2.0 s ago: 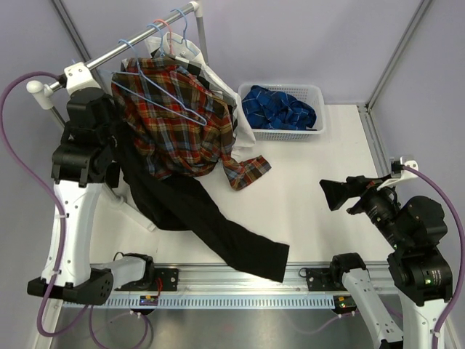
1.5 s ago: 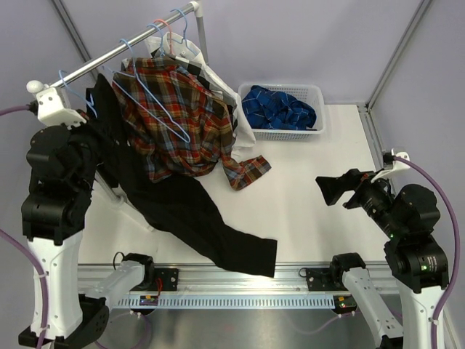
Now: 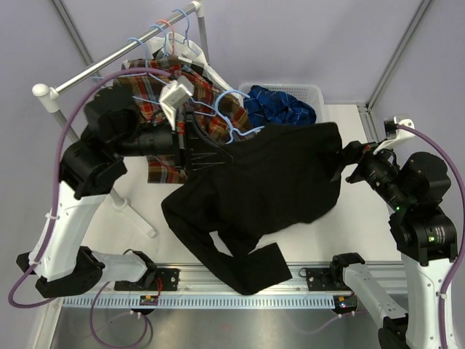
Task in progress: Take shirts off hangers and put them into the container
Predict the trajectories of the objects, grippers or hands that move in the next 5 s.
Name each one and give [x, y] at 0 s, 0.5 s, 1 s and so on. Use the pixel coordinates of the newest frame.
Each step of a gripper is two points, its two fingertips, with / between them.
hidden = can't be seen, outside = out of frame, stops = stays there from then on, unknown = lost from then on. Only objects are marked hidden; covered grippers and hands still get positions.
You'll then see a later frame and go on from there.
black shirt: [256, 196] [269, 225] [276, 222] [275, 223] [275, 224] [275, 223] [276, 223] [278, 216] [282, 206] [285, 197] [295, 200]
light blue wire hanger: [251, 138] [289, 161] [305, 160] [309, 161] [312, 161] [316, 160] [319, 159] [323, 156] [326, 153] [330, 149] [329, 144]
robot's left gripper: [234, 156]/[235, 156] [279, 169]/[279, 170] [297, 168]/[298, 169] [298, 168]/[298, 169] [274, 150]/[291, 168] [281, 149]/[296, 165] [291, 162]/[291, 162] [271, 156]/[271, 156] [250, 156]/[250, 156] [238, 137]/[238, 137] [242, 159]/[242, 159]
robot's right gripper: [319, 152]/[345, 147] [312, 159]/[337, 148] [307, 149]/[323, 142] [306, 143]/[307, 142] [315, 145]/[315, 145] [317, 142]/[317, 142] [317, 142]/[317, 142] [331, 138]/[331, 138] [340, 128]/[340, 128] [336, 133]/[336, 133] [347, 129]/[347, 129]

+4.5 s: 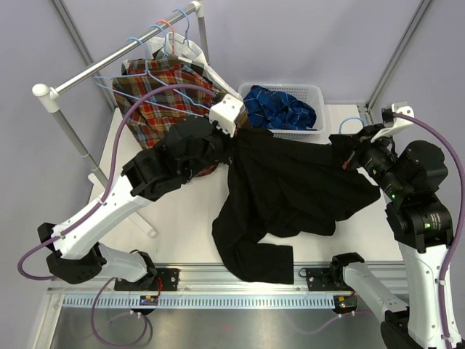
black shirt: [285, 196] [296, 200] [306, 205] [308, 213] [298, 215] [296, 218] stops
light blue wire hanger: [331, 149] [329, 144] [327, 138] [321, 130] [285, 160] [289, 161] [293, 163] [294, 163] [276, 167] [235, 177] [185, 167]
robot's left gripper: [237, 136]/[237, 136] [241, 159]/[241, 159] [237, 164]/[257, 182] [214, 159]/[236, 175] [196, 156]/[219, 169] [207, 137]/[226, 152] [251, 162]/[264, 176] [262, 176]/[268, 183] [256, 182]/[256, 182] [213, 198]/[213, 198] [171, 193]/[171, 193]
robot's right gripper: [336, 135]/[336, 135] [346, 129]/[346, 129] [353, 110]/[353, 110] [352, 93]/[352, 93] [300, 131]/[300, 131] [300, 142]/[300, 142] [301, 132]/[301, 132] [301, 131]/[301, 131] [293, 144]/[310, 130] [299, 165]/[318, 146] [298, 168]/[318, 151]

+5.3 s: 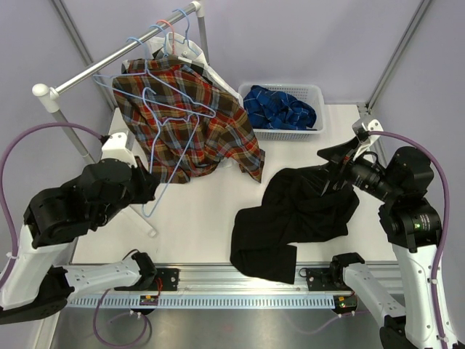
light blue wire hanger: [167, 148] [146, 133] [124, 119] [122, 116] [128, 114] [135, 108] [133, 102] [123, 102] [117, 102] stops
robot's left gripper: [158, 180]/[158, 180] [140, 166]/[140, 166] [131, 157]/[131, 157] [133, 150]/[133, 150] [137, 156]/[137, 156] [150, 143]/[150, 143] [146, 137]/[146, 137] [130, 136]/[130, 136] [126, 144]/[144, 139] [138, 135]/[172, 129] [174, 134]/[205, 138]
robot's right gripper: [298, 168]/[317, 151] [299, 169]/[318, 152] [295, 173]/[312, 156] [294, 173]/[311, 157] [294, 173]/[310, 157] [292, 174]/[308, 158] [292, 173]/[308, 157] [290, 172]/[306, 157] [290, 171]/[307, 159] [311, 167]/[334, 176] [311, 189]/[331, 204]

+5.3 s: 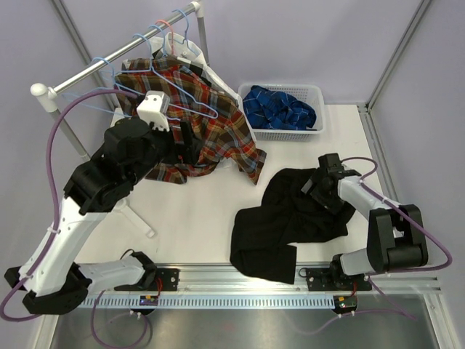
black shirt: [294, 220] [280, 217] [290, 174] [301, 71] [296, 93] [294, 113] [298, 115] [298, 115] [298, 115] [298, 113] [296, 109]
robot's left gripper: [173, 137]/[203, 142] [169, 143]/[199, 146] [164, 143]/[194, 147] [160, 140]/[191, 144] [159, 142]/[190, 146] [160, 144]/[191, 147] [164, 144]/[195, 148] [164, 147]/[194, 152] [159, 150]/[190, 154] stops
robot's right gripper: [306, 196]/[325, 210] [300, 191]/[301, 191] [309, 110]/[309, 110] [311, 13]/[311, 13] [284, 109]/[284, 109] [285, 116]/[296, 122] [319, 90]/[338, 103] [314, 144]/[326, 157] [312, 139]/[321, 149] [317, 142]/[317, 142] [306, 74]/[306, 74]

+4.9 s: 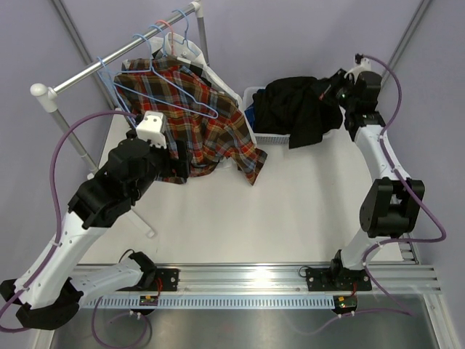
robot's left gripper: [161, 149]/[191, 154] [156, 151]/[187, 155] [154, 153]/[185, 157] [157, 153]/[187, 157] [156, 152]/[187, 157] [149, 153]/[181, 157] [151, 153]/[182, 156] stops
robot's right gripper: [313, 86]/[313, 86] [275, 92]/[275, 92] [273, 114]/[280, 119] [285, 99]/[301, 105] [284, 131]/[295, 136] [282, 112]/[293, 118] [281, 121]/[294, 128] [346, 90]/[358, 102] [344, 121]/[351, 135] [341, 119]/[343, 123] [329, 111]/[329, 111]

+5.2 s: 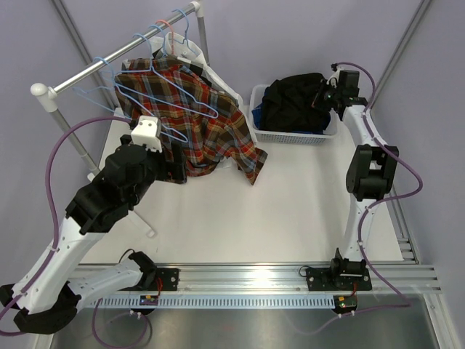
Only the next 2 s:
robot's left gripper: [154, 152]/[185, 156] [152, 152]/[183, 156] [152, 151]/[183, 156] [147, 148]/[179, 152] [137, 151]/[169, 153]
robot's right gripper: [307, 104]/[307, 104] [314, 125]/[319, 128] [324, 99]/[339, 108] [340, 100]/[365, 111] [367, 134]/[400, 142]

